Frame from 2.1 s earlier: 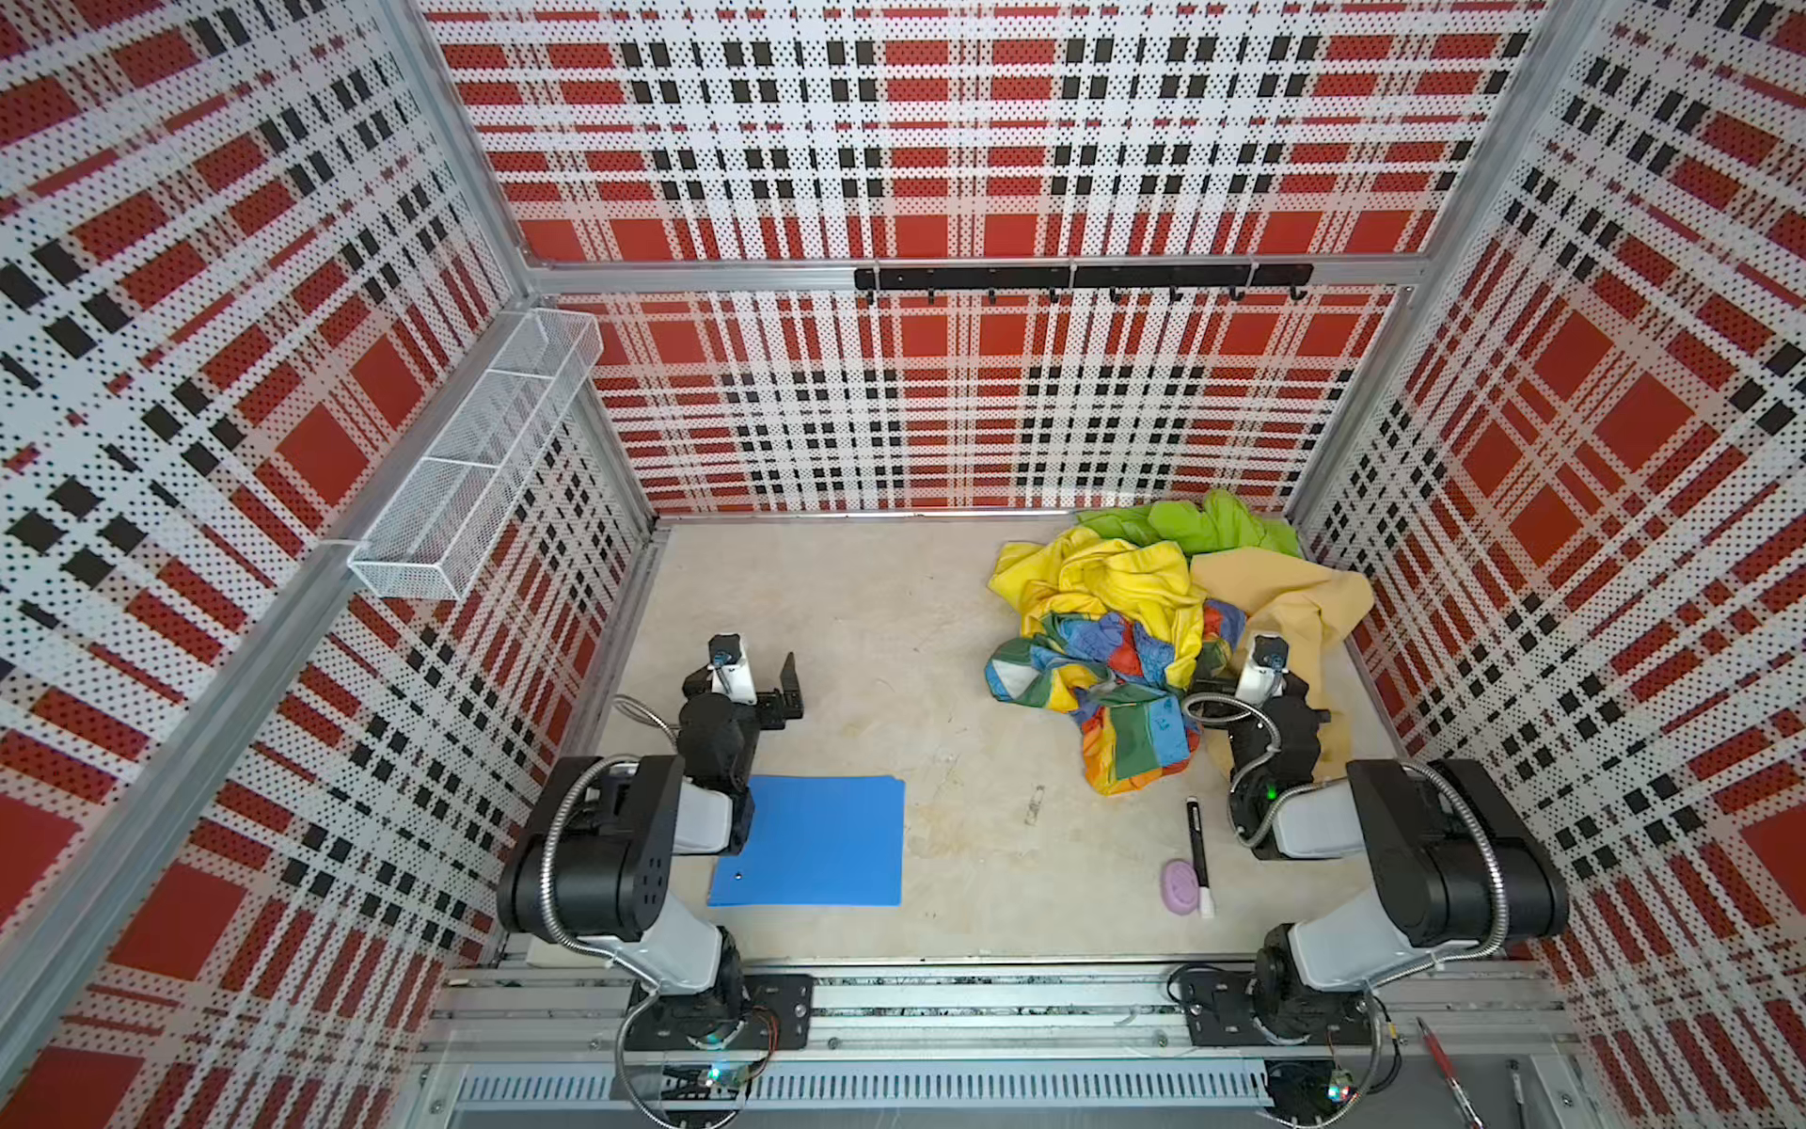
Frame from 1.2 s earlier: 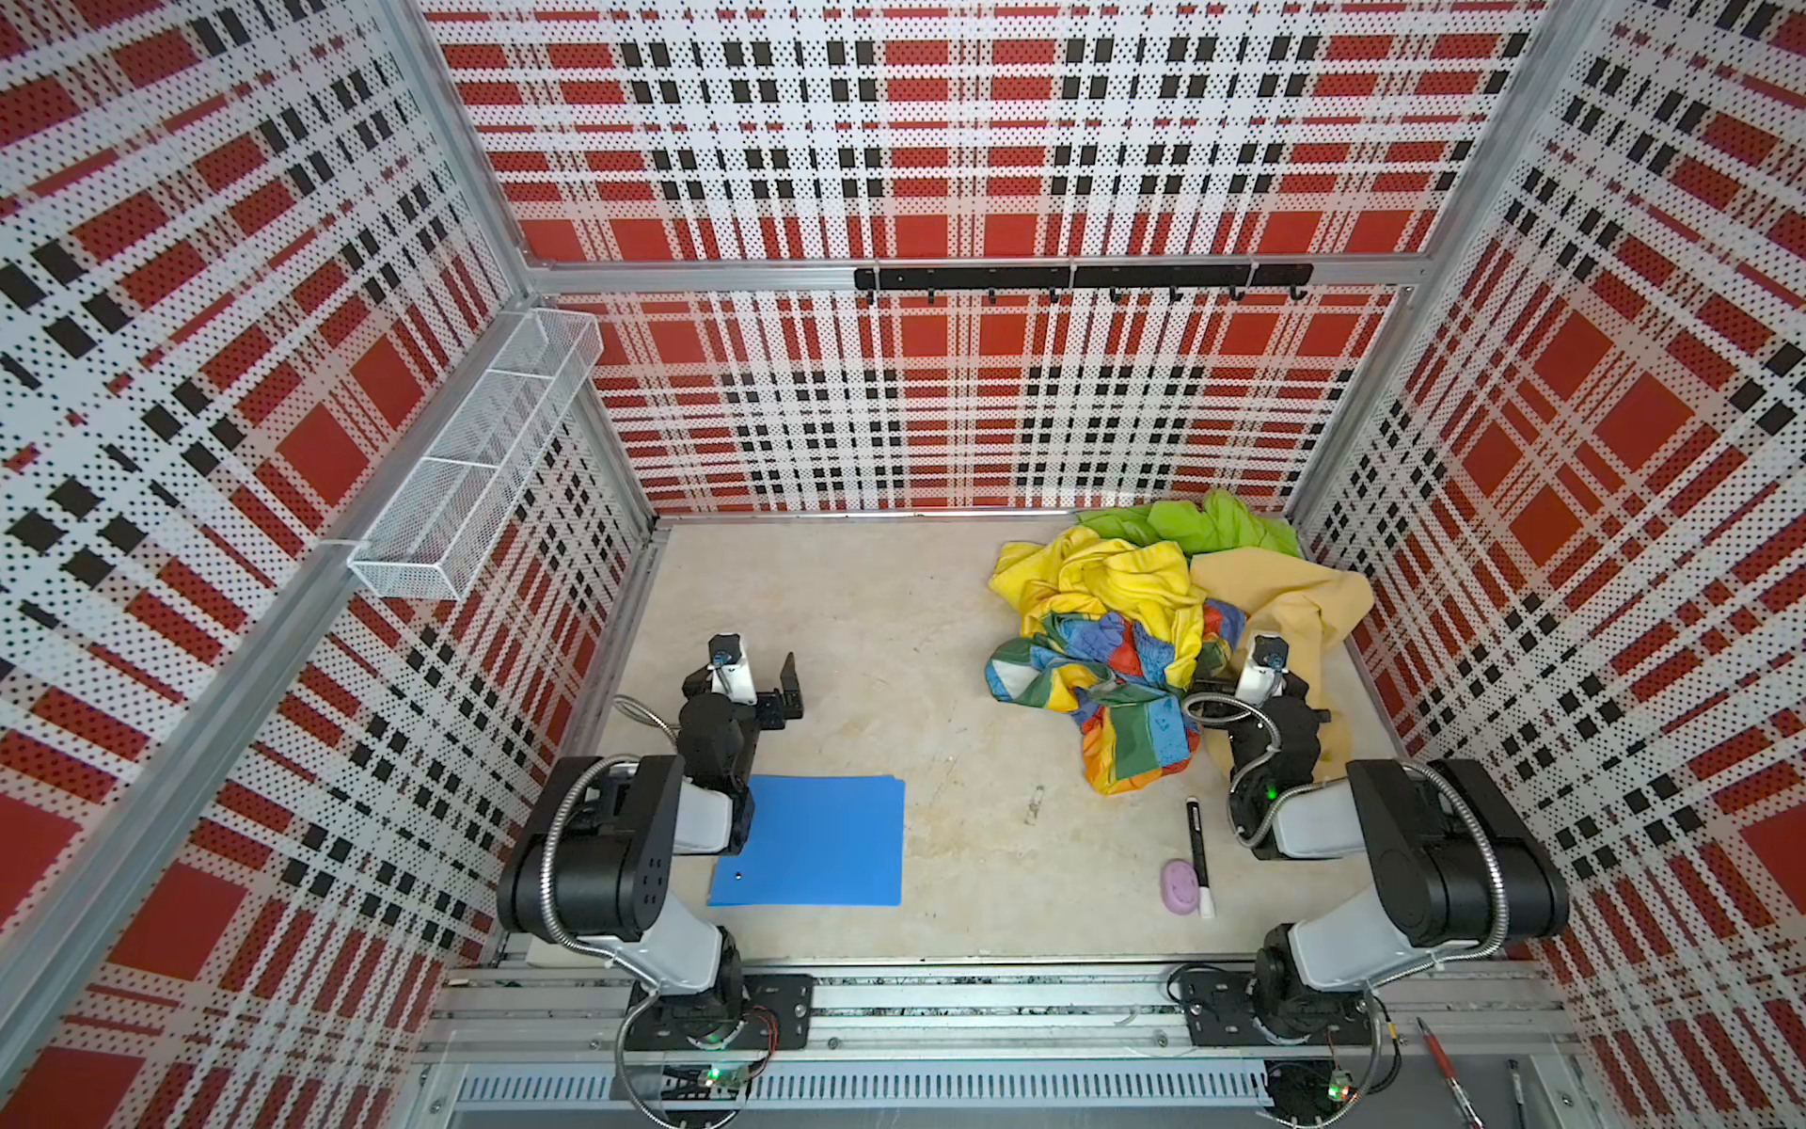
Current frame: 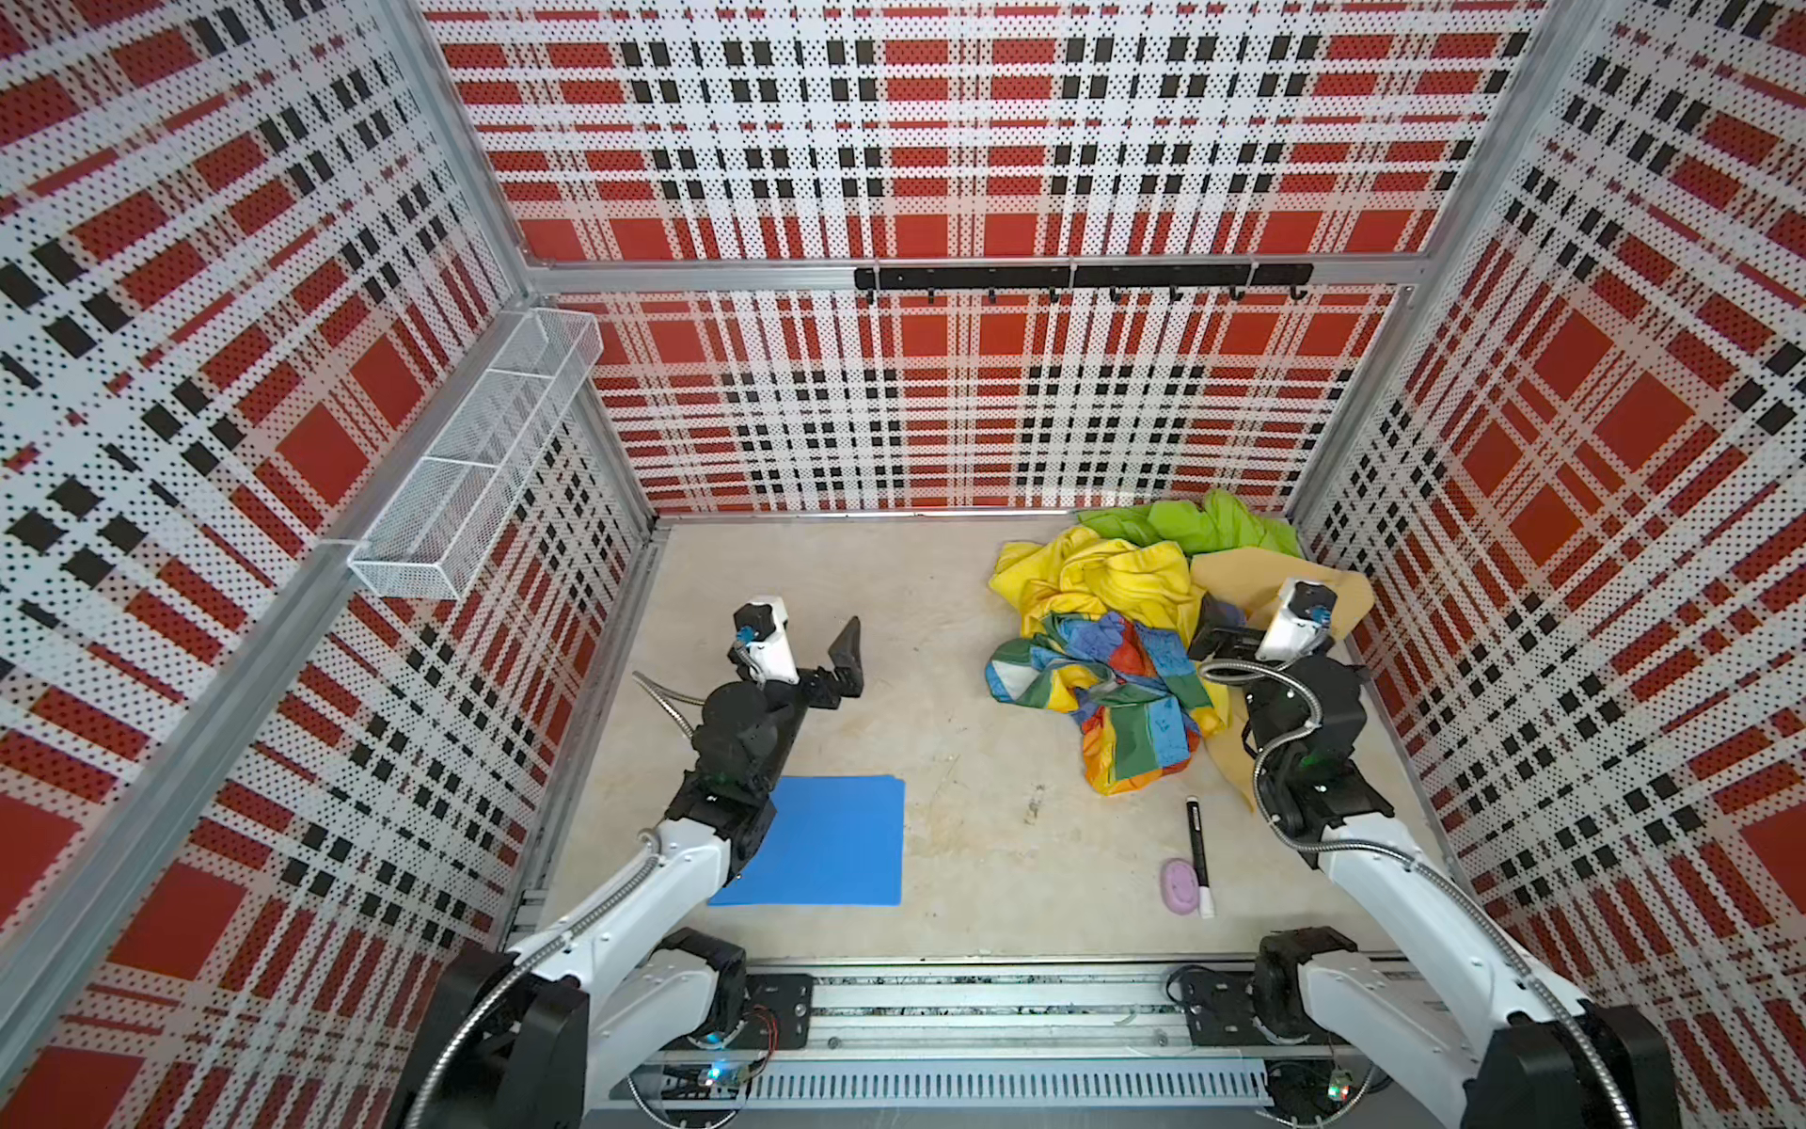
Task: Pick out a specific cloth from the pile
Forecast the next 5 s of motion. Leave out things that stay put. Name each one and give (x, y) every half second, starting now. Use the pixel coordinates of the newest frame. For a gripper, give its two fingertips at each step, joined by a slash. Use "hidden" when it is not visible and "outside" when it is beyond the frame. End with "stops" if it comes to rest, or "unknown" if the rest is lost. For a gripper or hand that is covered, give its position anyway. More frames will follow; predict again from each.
rainbow cloth: (1115, 692) (1115, 692) (1115, 692) (1116, 693) (1124, 689) (1141, 663) (1159, 636) (1173, 641) (1174, 662) (1158, 669) (1129, 659)
left gripper: (779, 618)/(855, 615) (818, 655)/(875, 649) (816, 657)/(869, 651) (817, 664)/(868, 660) (823, 669)/(872, 668) (839, 673)/(889, 673) (859, 672)/(909, 674) (887, 668)/(938, 674) (954, 658)/(995, 668) (1020, 656)/(1040, 675) (1031, 669)/(1043, 684)
right gripper: (1208, 593)/(1273, 598) (1134, 644)/(1182, 627) (1104, 660)/(1146, 641) (1068, 663)/(1097, 649) (1064, 652)/(1078, 643) (1112, 615)/(1121, 609) (1166, 587)/(1175, 582) (1186, 608)/(1195, 602) (1171, 638)/(1179, 631) (1144, 630)/(1153, 622) (1098, 606)/(1107, 600)

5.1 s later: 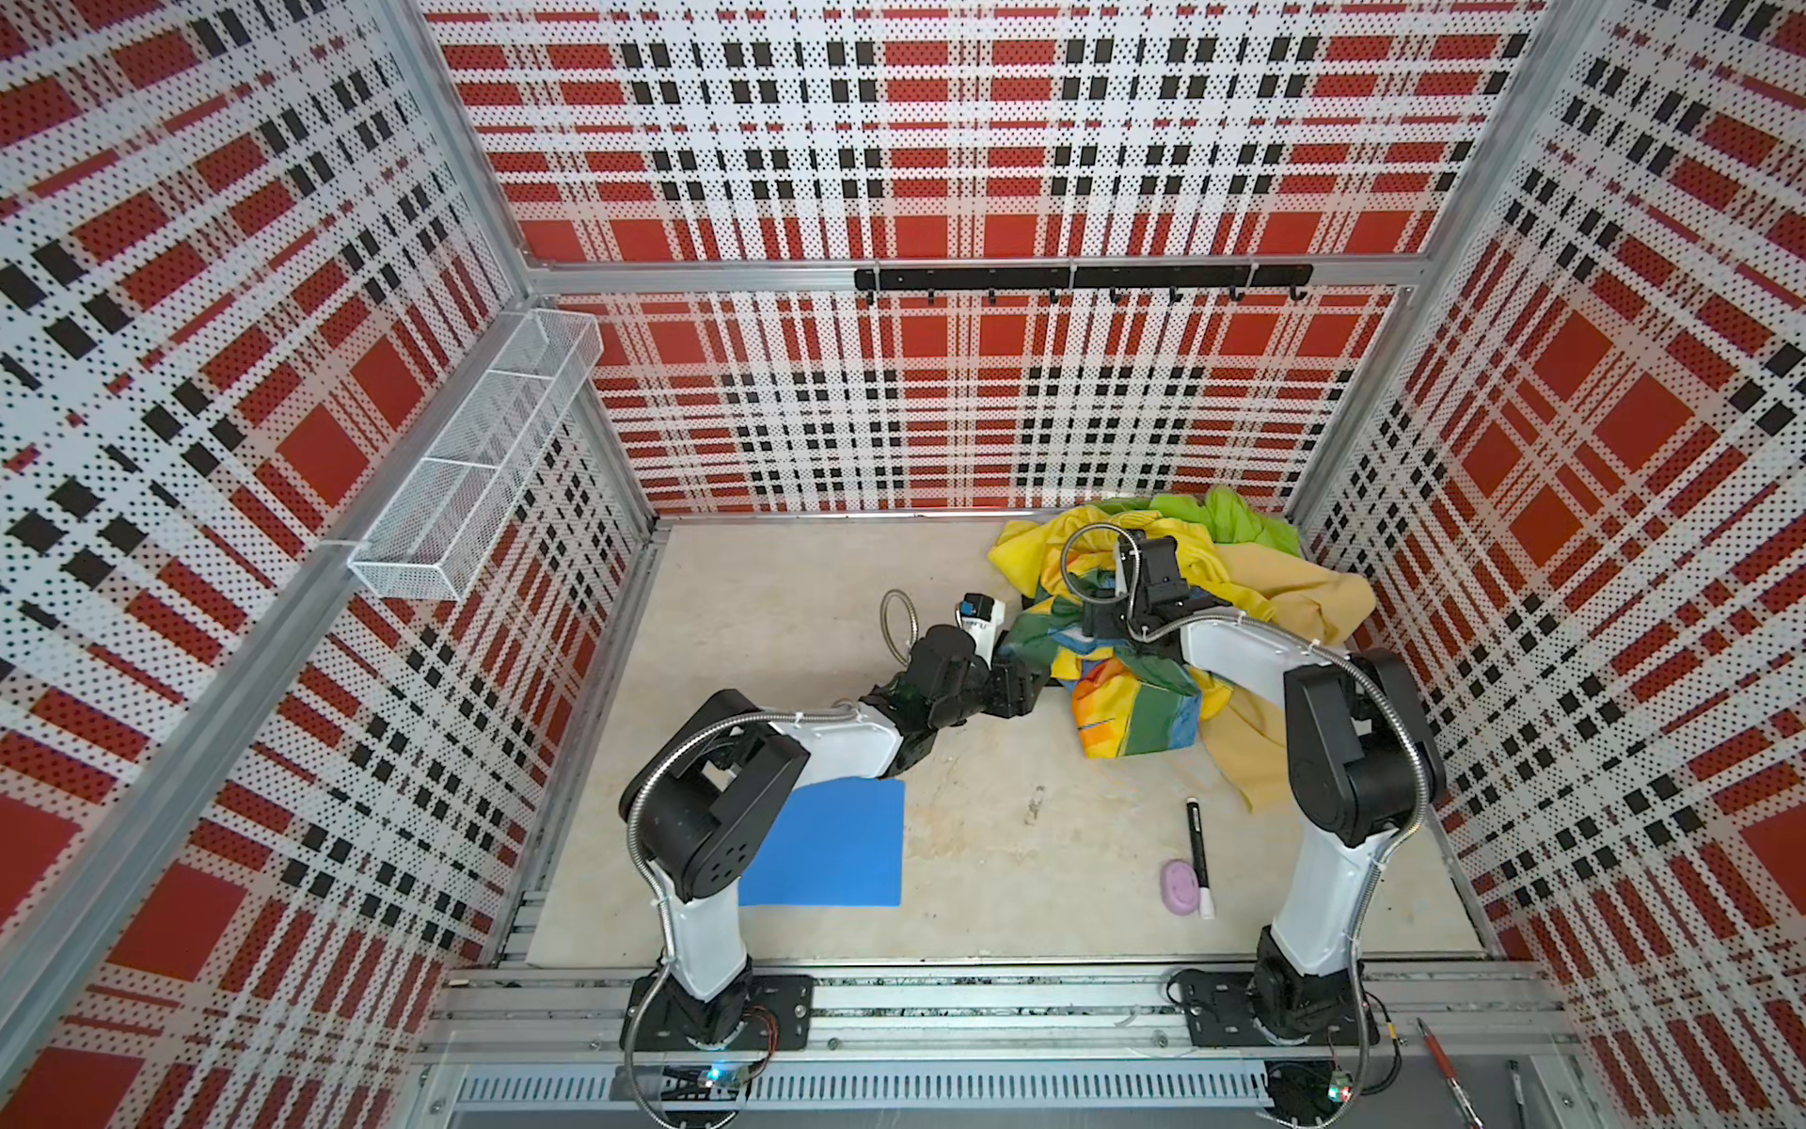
black cloth: (1064, 666) (1057, 660) (1050, 652) (1050, 652) (1050, 652) (1038, 644) (1016, 628) (1003, 618) (1010, 585) (994, 525) (861, 477)
yellow cloth: (1106, 564) (1105, 559) (1103, 556) (1103, 556) (1103, 556) (1102, 555) (1095, 558) (1082, 570) (1067, 579) (1043, 592) (1030, 590)
left gripper: (1033, 672)/(1044, 686) (1015, 666)/(1022, 678) (994, 663)/(997, 672) (997, 663)/(1000, 671) (1002, 660)/(1005, 669) (992, 645)/(994, 653) (995, 588)/(998, 597) (1043, 507)/(1046, 516) (1067, 429)/(1071, 438) (1013, 336)/(1019, 344) (770, 282)/(779, 291)
right gripper: (1089, 601)/(1098, 596) (1114, 615)/(1138, 604) (1143, 642)/(1186, 625) (1146, 650)/(1191, 633) (1146, 655)/(1191, 638) (1146, 655)/(1191, 638) (1146, 653)/(1191, 638) (1146, 650)/(1191, 638) (1141, 652)/(1187, 638) (1136, 650)/(1184, 636) (1129, 638)/(1179, 621)

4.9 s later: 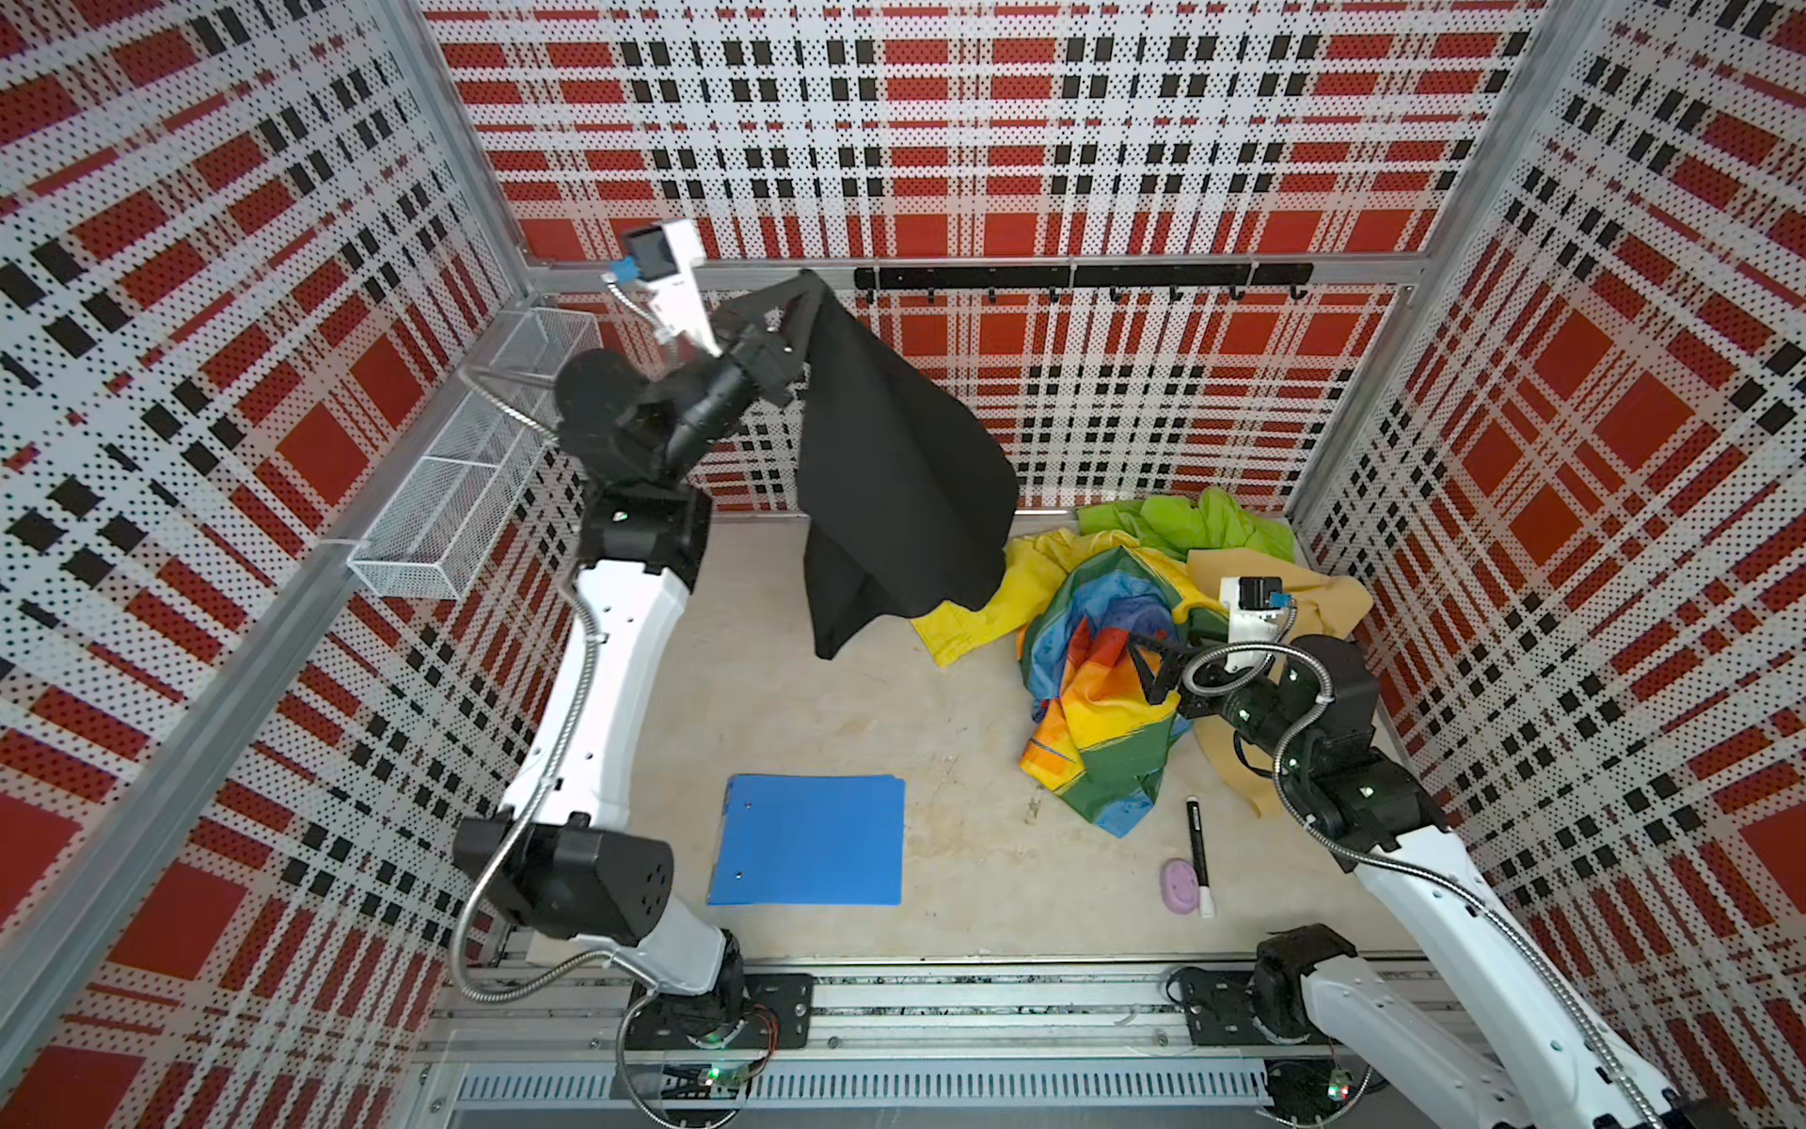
black cloth: (892, 485) (782, 533) (702, 596) (774, 636) (790, 654) (790, 658) (786, 655) stops
left gripper: (810, 282)/(818, 291) (731, 350)/(739, 359) (692, 429)/(700, 437) (740, 511)/(745, 519) (784, 636)/(787, 644) (794, 658)/(797, 666) (794, 648)/(797, 657) (788, 623)/(791, 634) (778, 611)/(788, 636) (760, 601)/(786, 622) (743, 601)/(789, 593)
right gripper: (1129, 638)/(1179, 621) (1077, 652)/(1132, 628) (1021, 666)/(1081, 635) (1021, 666)/(1081, 635) (1021, 666)/(1081, 635) (1024, 666)/(1084, 635) (1029, 667)/(1088, 636) (1034, 669)/(1091, 638) (1038, 669)/(1094, 638) (1032, 671)/(1091, 638) (1023, 665)/(1082, 633)

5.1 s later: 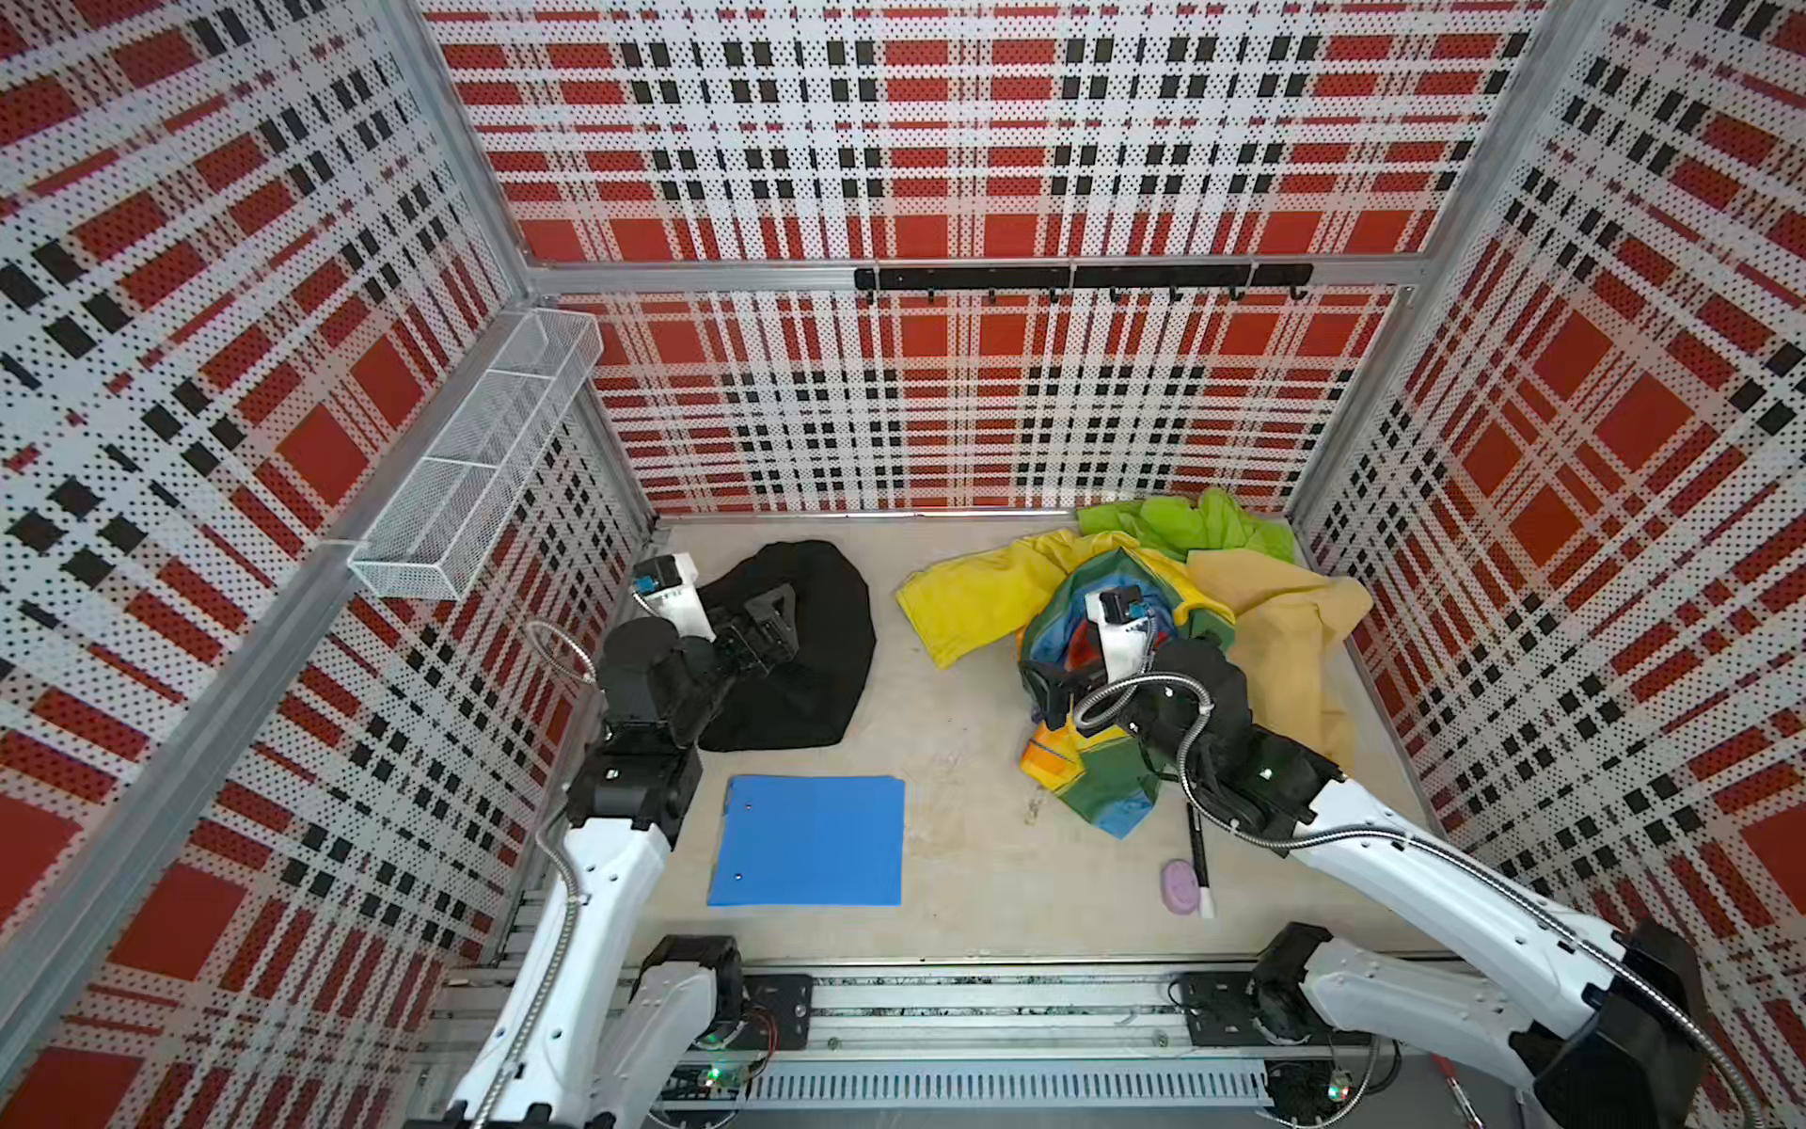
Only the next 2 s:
left gripper: (739, 601)/(790, 587) (704, 627)/(762, 616) (705, 665)/(770, 663) (718, 659)/(791, 659) (713, 651)/(786, 650)
right gripper: (1021, 663)/(1081, 632) (1113, 636)/(1172, 620) (1159, 650)/(1219, 637) (1176, 669)/(1239, 658) (1202, 696)/(1268, 690)

